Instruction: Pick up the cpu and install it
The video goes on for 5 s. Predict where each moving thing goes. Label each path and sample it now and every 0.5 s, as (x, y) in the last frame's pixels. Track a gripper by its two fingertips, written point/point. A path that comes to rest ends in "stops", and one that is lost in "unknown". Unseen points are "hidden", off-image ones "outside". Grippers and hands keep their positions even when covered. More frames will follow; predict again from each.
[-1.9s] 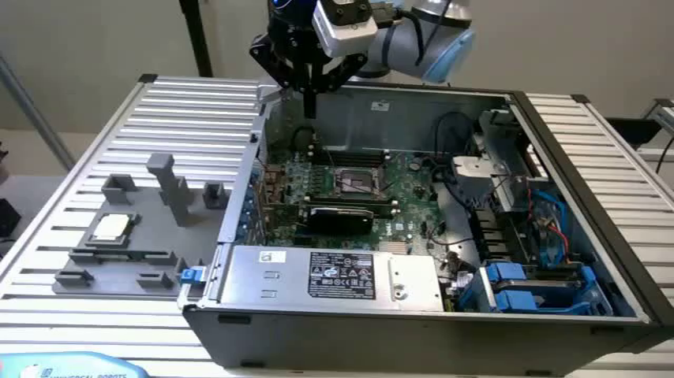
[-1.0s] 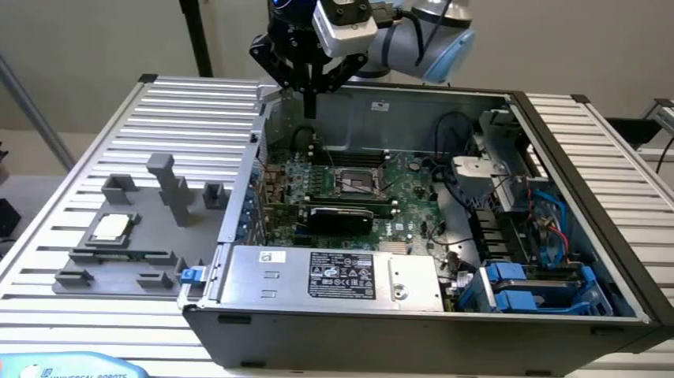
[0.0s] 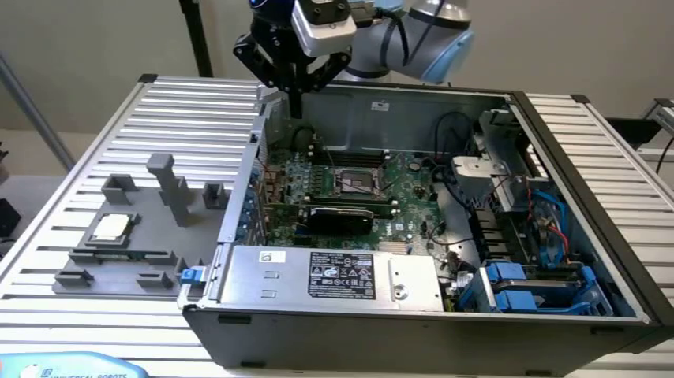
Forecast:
gripper: (303, 118)/(302, 118) (285, 118)/(285, 118) (267, 118)/(267, 118) (249, 117)/(249, 117) (231, 116)/(230, 116) (212, 116)/(212, 116) (194, 115)/(194, 115) (176, 115)/(175, 115) (158, 114)/(157, 114) (139, 113)/(138, 113) (121, 113)/(120, 113)

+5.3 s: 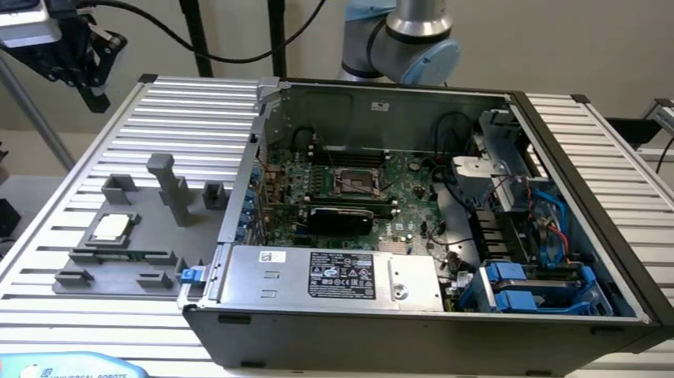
gripper: (109, 113)/(109, 113) (92, 114)/(91, 114) (74, 117)/(73, 117) (61, 120)/(61, 119) (61, 120)/(60, 120) (61, 120)/(60, 120) (61, 120)/(59, 120) (69, 121)/(51, 119) (77, 120)/(42, 117) (82, 122)/(39, 119) (85, 128)/(43, 125)

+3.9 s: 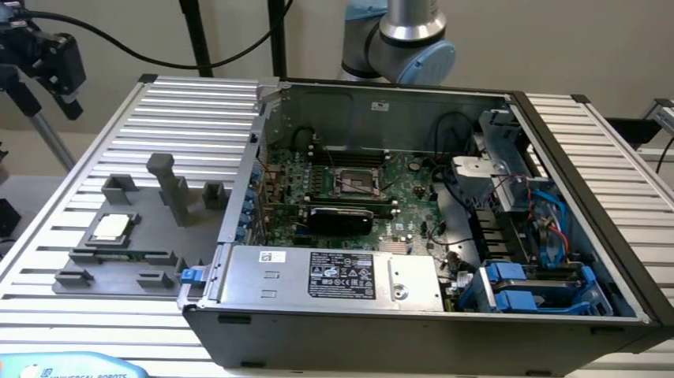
gripper: (75, 120)/(44, 118) (81, 121)/(38, 118) (85, 127)/(42, 123) (88, 132)/(46, 129) (91, 138)/(49, 135) (93, 144)/(52, 141) (95, 152)/(54, 149) (97, 158)/(56, 155) (99, 164)/(59, 161) (103, 170)/(63, 167) (106, 175)/(66, 173)

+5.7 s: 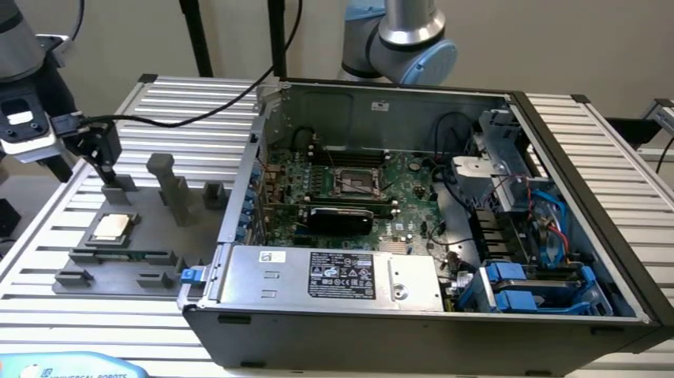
gripper: (110, 182)/(71, 181) (113, 187)/(74, 185) (116, 192)/(77, 190) (117, 197)/(78, 196) (119, 203)/(80, 202) (120, 209)/(82, 208) (122, 214)/(84, 213) (124, 218)/(87, 217) (127, 222)/(91, 221) stops

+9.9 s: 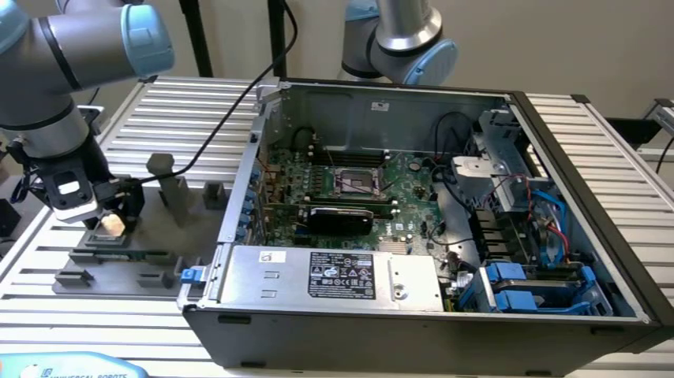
silver CPU chip: (112, 227) (111, 227) (110, 226) (106, 220) (101, 215) (97, 209) (92, 202) (85, 191) (77, 181) (80, 168) (84, 155)
gripper: (132, 230)/(97, 229) (132, 230)/(98, 229) (130, 230)/(100, 229) (129, 230)/(101, 229) (126, 226)/(97, 225) (121, 217)/(91, 216) (115, 207)/(84, 206) (109, 197)/(77, 196) (103, 186)/(69, 185) (101, 175)/(66, 174) (110, 163)/(74, 162)

